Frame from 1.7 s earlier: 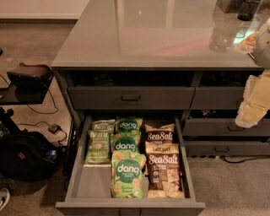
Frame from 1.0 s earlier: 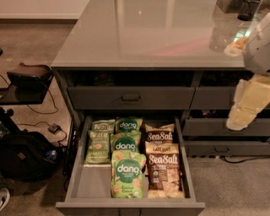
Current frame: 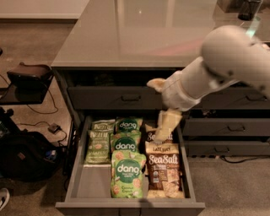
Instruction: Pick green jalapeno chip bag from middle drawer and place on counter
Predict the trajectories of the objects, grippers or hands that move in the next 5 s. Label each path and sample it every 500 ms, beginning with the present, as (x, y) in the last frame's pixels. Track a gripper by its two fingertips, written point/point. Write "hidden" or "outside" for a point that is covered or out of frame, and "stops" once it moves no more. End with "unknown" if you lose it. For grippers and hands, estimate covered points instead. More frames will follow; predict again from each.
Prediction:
robot gripper: (148, 84)/(158, 141) (125, 101)/(136, 150) (107, 112)/(118, 155) (93, 119)/(104, 157) (88, 121)/(96, 154) (88, 120)/(95, 154) (90, 117)/(95, 151) (92, 115)/(95, 149) (93, 117)/(94, 151) (90, 120)/(92, 152) (89, 124)/(91, 154)

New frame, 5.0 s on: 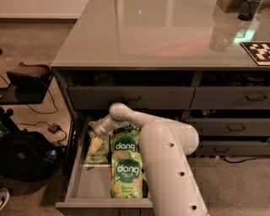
green jalapeno chip bag: (98, 148) (98, 148) (98, 148) (98, 149) (98, 151) (99, 153) (102, 152) (103, 144) (101, 125) (89, 111) (99, 107)
robot gripper: (89, 124)/(91, 154) (90, 126)/(91, 155) (90, 128)/(91, 156) (90, 130)/(90, 156) (89, 135)/(88, 155) (88, 141)/(88, 150) (92, 138)/(92, 143) (94, 128)/(94, 132) (88, 111)/(89, 116) (74, 96)/(75, 102) (83, 89)/(83, 94)

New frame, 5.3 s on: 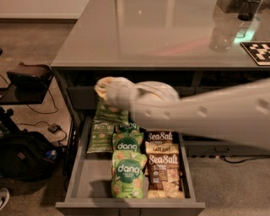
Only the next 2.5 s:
green jalapeno chip bag: (113, 106) (134, 122) (134, 125) (131, 119) (126, 110) (123, 105)
robot gripper: (97, 84)/(96, 88) (126, 97)/(124, 101) (127, 101)/(125, 104) (125, 95)/(123, 99) (120, 85)/(119, 88) (118, 78)/(116, 82)

